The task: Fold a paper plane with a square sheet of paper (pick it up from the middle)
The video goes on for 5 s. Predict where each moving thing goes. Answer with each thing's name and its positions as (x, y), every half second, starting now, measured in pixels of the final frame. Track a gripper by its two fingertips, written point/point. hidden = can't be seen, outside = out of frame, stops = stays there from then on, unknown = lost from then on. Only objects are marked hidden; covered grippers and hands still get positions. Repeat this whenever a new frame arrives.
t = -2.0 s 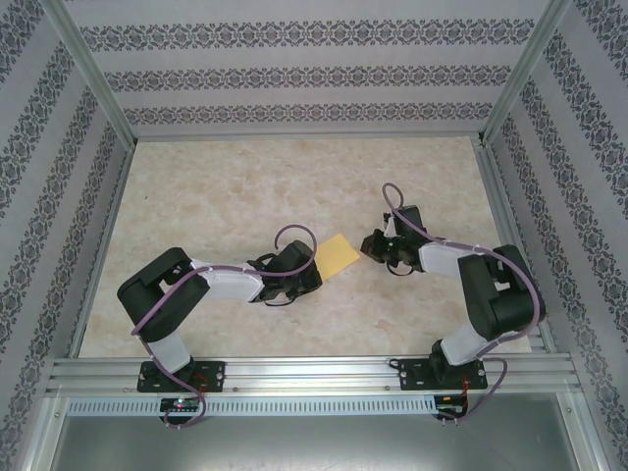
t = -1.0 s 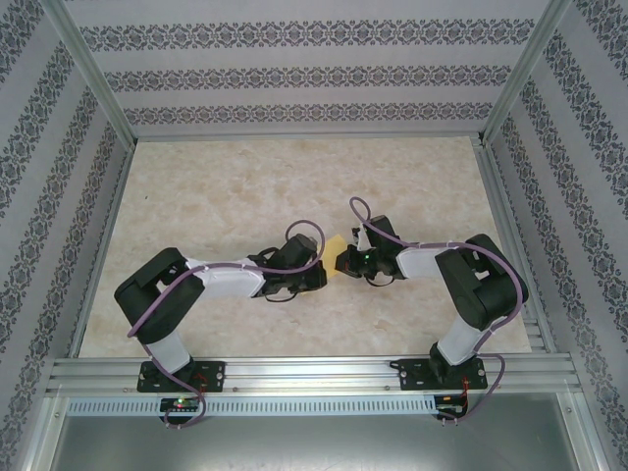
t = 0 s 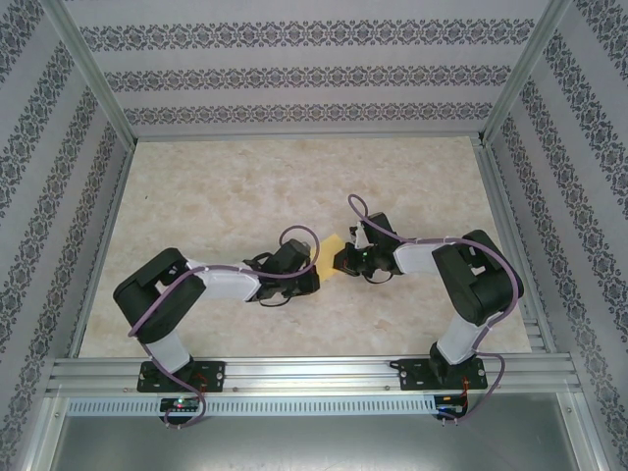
robot's left gripper: (315, 285)/(316, 285) (301, 296)/(301, 296) (296, 287)/(297, 287) (303, 288)/(303, 288) (299, 292)/(299, 292) (306, 277)/(306, 277) (305, 283)/(305, 283) (297, 290)/(298, 290) (279, 287)/(283, 286) (238, 253)/(252, 245) (233, 252)/(247, 242)
robot's right gripper: (332, 268)/(332, 268) (331, 268)/(331, 268) (330, 267)/(330, 267) (314, 273)/(314, 273) (311, 272)/(311, 272) (312, 272)/(312, 272) (311, 273)/(312, 273) (311, 274)/(311, 274) (312, 271)/(312, 271) (292, 259)/(294, 259) (281, 273)/(283, 273)

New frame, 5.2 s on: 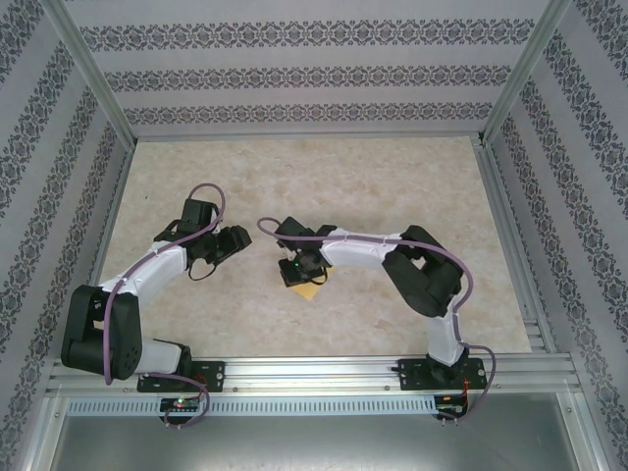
yellow folded paper: (315, 267) (324, 264) (328, 261) (313, 257) stops
robot's left gripper: (233, 252)/(247, 242) (237, 261)/(252, 251) (262, 268)/(278, 258) (283, 279)/(298, 272) (285, 281)/(299, 274) (286, 281)/(300, 272) (288, 284)/(303, 275) (294, 284)/(306, 278) (302, 278)/(311, 272) (313, 268)/(321, 263) (314, 268)/(322, 264)
robot's right gripper: (290, 282)/(291, 281) (315, 256)/(330, 257) (320, 264)/(335, 265) (310, 258)/(321, 260) (314, 244)/(323, 246) (319, 245)/(327, 248) stops

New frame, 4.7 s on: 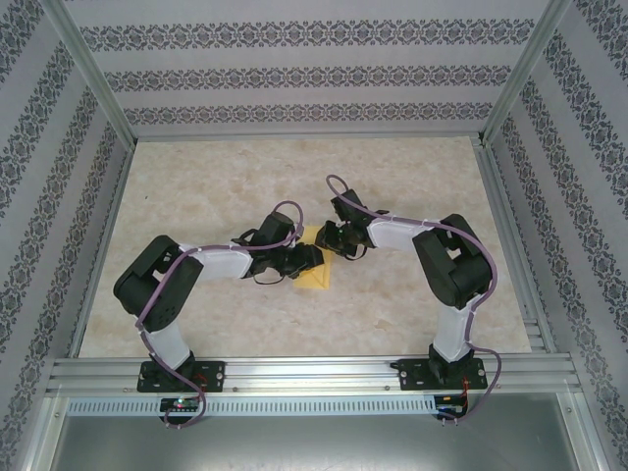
robot's right gripper: (319, 244)/(327, 248) (322, 241)/(330, 245) (323, 256)/(330, 259) (323, 260)/(325, 260) (328, 261)/(329, 261) (327, 259)/(328, 260) (327, 261)/(328, 261) (326, 260)/(328, 260) (324, 259)/(326, 260) (322, 258)/(326, 259) (324, 253)/(325, 254)

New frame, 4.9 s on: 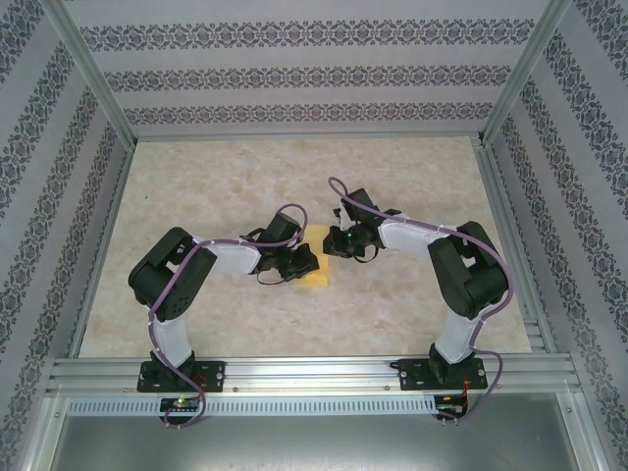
robot's left gripper: (315, 270)/(317, 269) (316, 270)/(317, 269) (314, 262)/(316, 261) (309, 264)/(311, 264) (304, 262)/(307, 260) (296, 249)/(300, 247) (307, 257)/(309, 256) (300, 259)/(302, 258) (290, 251)/(294, 249) (300, 247)/(302, 246) (307, 259)/(309, 258)

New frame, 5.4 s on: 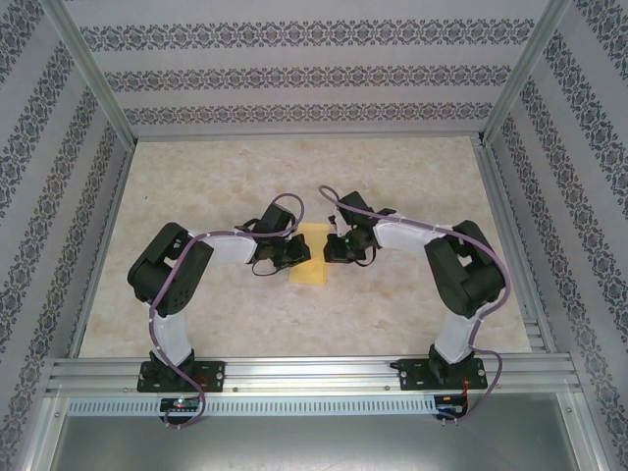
robot's right gripper: (326, 260)/(328, 260) (314, 278)/(317, 278) (308, 276)/(310, 276) (311, 278)/(313, 278) (312, 278)/(314, 278) (319, 281)/(321, 281) (314, 268)/(315, 269) (315, 274)/(317, 274) (328, 284)/(329, 284) (315, 268)/(315, 268) (323, 279)/(323, 279)

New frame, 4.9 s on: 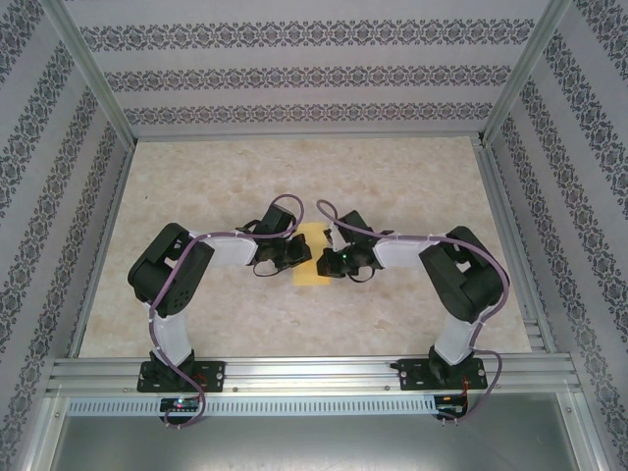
yellow folded paper: (310, 253) (310, 253) (310, 253) (310, 253) (310, 253) (311, 253) (311, 253) (311, 253) (310, 252) (306, 242) (290, 201)
robot's left gripper: (308, 260)/(308, 260) (309, 259)/(311, 258) (293, 261)/(301, 257) (296, 263)/(304, 259) (299, 265)/(307, 260) (304, 265)/(312, 260) (305, 260)/(315, 255) (314, 260)/(323, 256) (319, 260)/(322, 259) (314, 252)/(314, 252) (281, 216)/(282, 216)
robot's right gripper: (318, 274)/(318, 274) (323, 270)/(324, 270) (321, 249)/(330, 252) (323, 250)/(326, 251) (326, 250)/(326, 250) (330, 252)/(330, 252) (330, 251)/(330, 252) (330, 251)/(331, 251) (333, 234)/(346, 239) (350, 227)/(371, 236) (367, 225)/(396, 236)

